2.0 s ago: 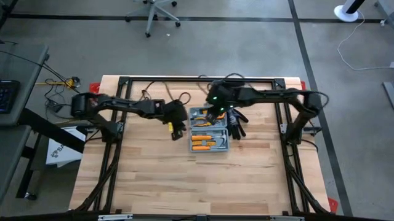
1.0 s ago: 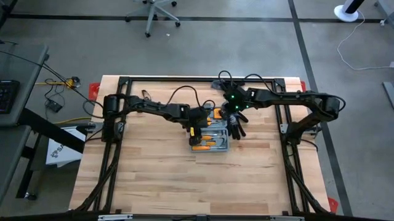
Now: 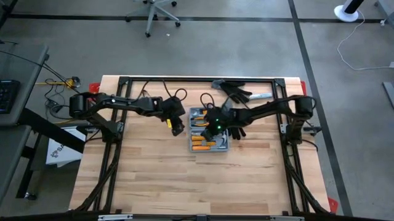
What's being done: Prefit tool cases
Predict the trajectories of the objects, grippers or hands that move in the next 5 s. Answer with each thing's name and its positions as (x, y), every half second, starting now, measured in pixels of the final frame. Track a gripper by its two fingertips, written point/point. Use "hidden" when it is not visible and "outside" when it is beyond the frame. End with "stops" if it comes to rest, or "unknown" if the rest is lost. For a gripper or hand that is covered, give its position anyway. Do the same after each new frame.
black work glove with green cuff: (235, 122) (235, 122) (235, 122) (235, 122) (238, 120) (241, 117) stops
robot's left gripper: (182, 122)/(184, 126) (183, 120)/(184, 124) (183, 120)/(184, 124) (188, 106)/(190, 109) (186, 105)/(188, 108) (186, 104)/(188, 107) (188, 104)/(190, 107) (187, 109)/(190, 111) (189, 112)/(191, 114) (191, 99)/(193, 102) (197, 100)/(198, 103)
robot's right gripper: (201, 135)/(201, 135) (199, 132)/(199, 132) (199, 135)/(199, 135) (219, 117)/(219, 117) (238, 115)/(238, 115) (240, 103)/(240, 103) (231, 114)/(231, 114) (227, 115)/(227, 115) (224, 114)/(224, 114) (223, 115)/(223, 115) (219, 115)/(219, 115)

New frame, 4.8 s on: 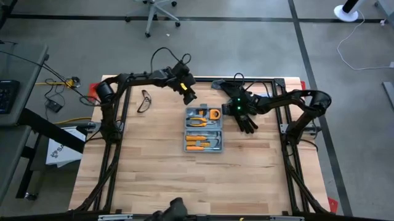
gray-blue tool case: (203, 130) (201, 131) (202, 136) (202, 136) (200, 135) (194, 128) (192, 121) (192, 120) (193, 122) stops
robot's left gripper: (194, 94)/(196, 98) (198, 101)/(199, 105) (197, 107)/(197, 109) (197, 111)/(197, 114) (195, 112)/(195, 112) (185, 103)/(185, 103) (181, 95)/(181, 95) (183, 101)/(183, 101) (186, 105)/(186, 105) (196, 132)/(196, 132) (195, 139)/(195, 140)
robot's right gripper: (222, 113)/(222, 113) (218, 116)/(218, 116) (218, 116)/(218, 116) (218, 116)/(218, 116) (219, 116)/(219, 116) (222, 131)/(222, 131) (210, 142)/(210, 142) (208, 138)/(208, 138) (209, 137)/(209, 137) (216, 135)/(216, 135) (221, 124)/(221, 124)

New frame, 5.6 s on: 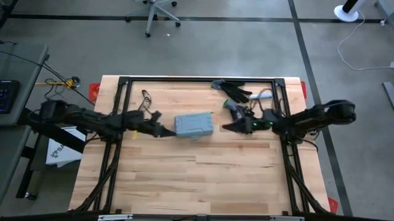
robot's left gripper: (177, 134)/(177, 134) (163, 131)/(163, 131) (154, 128)/(154, 128) (151, 130)/(151, 130) stops
robot's right gripper: (222, 125)/(222, 125) (238, 125)/(238, 125) (245, 122)/(245, 122) (252, 119)/(252, 119) (248, 124)/(248, 124) stops

